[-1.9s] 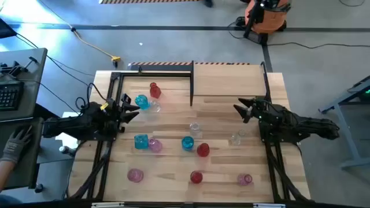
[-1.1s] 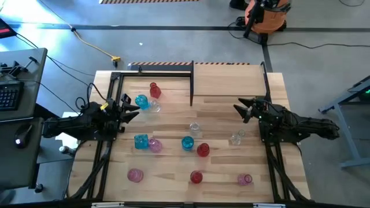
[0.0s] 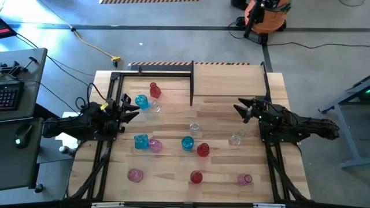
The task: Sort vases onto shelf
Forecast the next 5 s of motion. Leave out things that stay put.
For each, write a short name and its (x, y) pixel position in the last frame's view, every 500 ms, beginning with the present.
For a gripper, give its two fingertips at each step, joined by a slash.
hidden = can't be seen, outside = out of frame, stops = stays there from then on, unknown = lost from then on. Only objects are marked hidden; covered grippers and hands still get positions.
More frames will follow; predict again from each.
robot's left gripper: (140, 109)/(139, 113) (140, 109)/(139, 113) (140, 109)/(139, 113) (140, 109)/(139, 113) (140, 109)/(139, 113) (140, 109)/(139, 113) (140, 109)/(139, 113) (139, 107)/(138, 110) (135, 102)/(133, 105) (130, 97)/(129, 100) (139, 95)/(138, 99)
robot's right gripper: (234, 105)/(238, 99) (234, 105)/(238, 99) (234, 105)/(238, 99) (234, 105)/(238, 99) (233, 105)/(238, 99) (235, 106)/(236, 101) (247, 94)/(248, 87) (245, 91)/(249, 84) (242, 96)/(249, 92) (242, 108)/(252, 105) (247, 114)/(258, 111)

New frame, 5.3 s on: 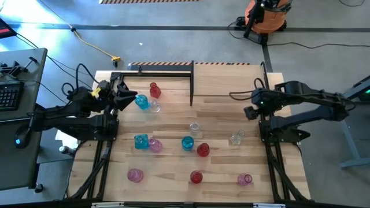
robot's right gripper: (247, 116)/(257, 113) (245, 121)/(256, 117) (244, 130)/(254, 124) (245, 129)/(255, 121) (247, 131)/(256, 124) (242, 133)/(252, 127) (240, 134)/(250, 128) (239, 135)/(246, 131) (241, 135)/(244, 133) stops

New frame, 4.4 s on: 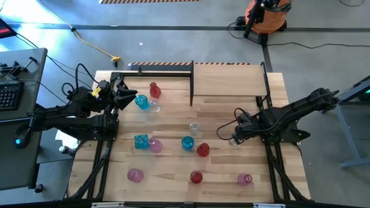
clear glass vase: (236, 140) (236, 139) (236, 138) (236, 137) (239, 125) (242, 115) (244, 106) (246, 95) (250, 84) (253, 79) (253, 76)
robot's right gripper: (243, 134)/(243, 134) (243, 135)/(243, 135) (243, 133)/(243, 133) (242, 131)/(242, 131) (244, 119)/(244, 119) (250, 108)/(250, 108) (253, 100)/(253, 100) (253, 89)/(253, 89) (257, 79)/(257, 79) (259, 72)/(259, 72) (256, 68)/(256, 68)

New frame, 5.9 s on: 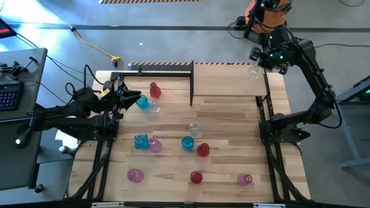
clear glass vase: (254, 70) (245, 68) (250, 69) (251, 69) stops
robot's right gripper: (259, 65)/(259, 65) (250, 63)/(250, 63) (255, 63)/(255, 63) (256, 62)/(256, 62) (254, 63)/(254, 63) (256, 63)/(256, 63) (257, 63)/(257, 63) (258, 62)/(261, 64) (259, 61)/(263, 64) (260, 60)/(263, 63) (260, 57)/(264, 60)

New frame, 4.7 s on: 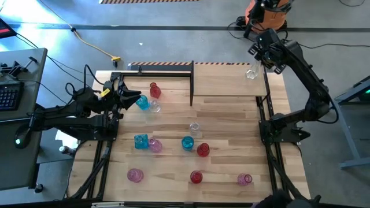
robot's left gripper: (142, 93)/(142, 97) (142, 93)/(142, 97) (142, 93)/(142, 97) (142, 93)/(142, 97) (142, 93)/(142, 97) (142, 93)/(141, 96) (145, 97)/(144, 99) (158, 100)/(157, 102) (165, 106)/(163, 107) (167, 106)/(167, 107) (167, 122)/(167, 124)
robot's right gripper: (260, 59)/(264, 61) (255, 58)/(259, 61) (235, 73)/(239, 73) (228, 86)/(231, 85) (225, 96)/(228, 95) (225, 101)/(228, 100) (224, 101)/(227, 99) (224, 102)/(227, 101) (224, 101)/(227, 99) (224, 100)/(227, 98) (227, 101)/(230, 99)

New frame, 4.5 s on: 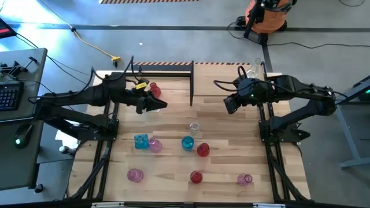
robot's left gripper: (167, 106)/(167, 107) (167, 122)/(167, 124) (164, 135)/(166, 136) (155, 137)/(157, 138) (150, 134)/(153, 135) (150, 136)/(153, 138) (148, 138)/(151, 140) (148, 140)/(151, 142) (150, 141)/(150, 142) (151, 141)/(152, 141) (157, 138)/(157, 138)

